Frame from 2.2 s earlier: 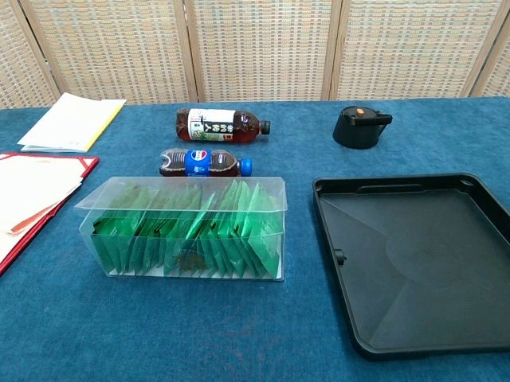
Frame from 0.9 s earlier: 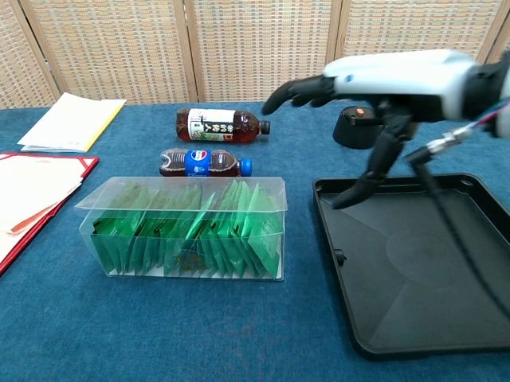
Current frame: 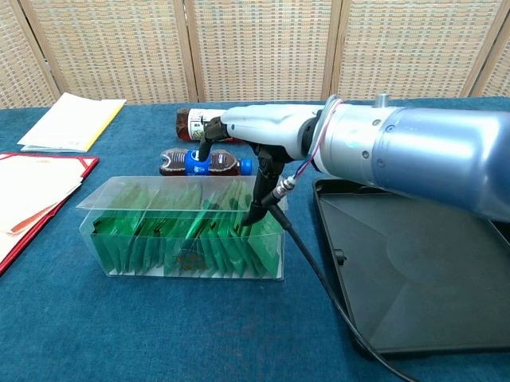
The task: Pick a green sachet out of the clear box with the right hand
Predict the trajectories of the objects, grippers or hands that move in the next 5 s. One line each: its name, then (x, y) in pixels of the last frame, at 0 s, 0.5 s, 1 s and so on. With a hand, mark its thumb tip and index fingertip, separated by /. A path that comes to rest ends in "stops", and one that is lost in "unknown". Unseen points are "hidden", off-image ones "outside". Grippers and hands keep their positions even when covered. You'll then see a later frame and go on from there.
clear hinged box lid: (187, 193) (177, 160) (184, 142) (187, 139) (189, 152) stops
right robot hand: (242, 224)/(202, 159) (223, 162)/(204, 144) (202, 123)/(188, 114) (201, 111)/(194, 102) (198, 128)/(180, 106) (200, 153)/(169, 118) (211, 182)/(182, 152) (208, 192)/(186, 168) (204, 214)/(185, 193) (207, 219)/(190, 200) (211, 218)/(194, 200)

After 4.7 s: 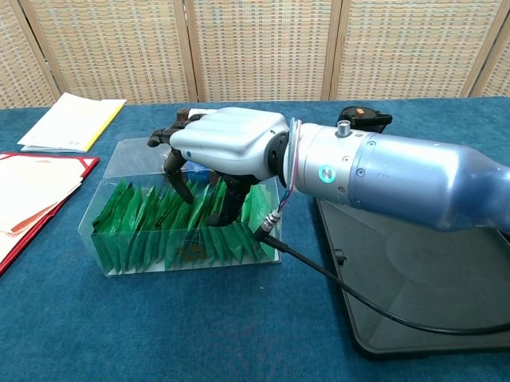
green sachet: (209, 222) (209, 222) (209, 222) (209, 222) (208, 222) (207, 223) (207, 223) (207, 222) (210, 214) (212, 187) (228, 139)
right robot hand: (207, 221)/(190, 202) (213, 216)/(197, 199) (214, 224)/(198, 208) (207, 224)/(193, 212) (202, 220)/(194, 211) (200, 219)/(195, 213) (198, 218)/(198, 213) (199, 217)/(200, 213) (200, 206)/(201, 202) (206, 162)/(207, 157) (231, 99)/(232, 93)

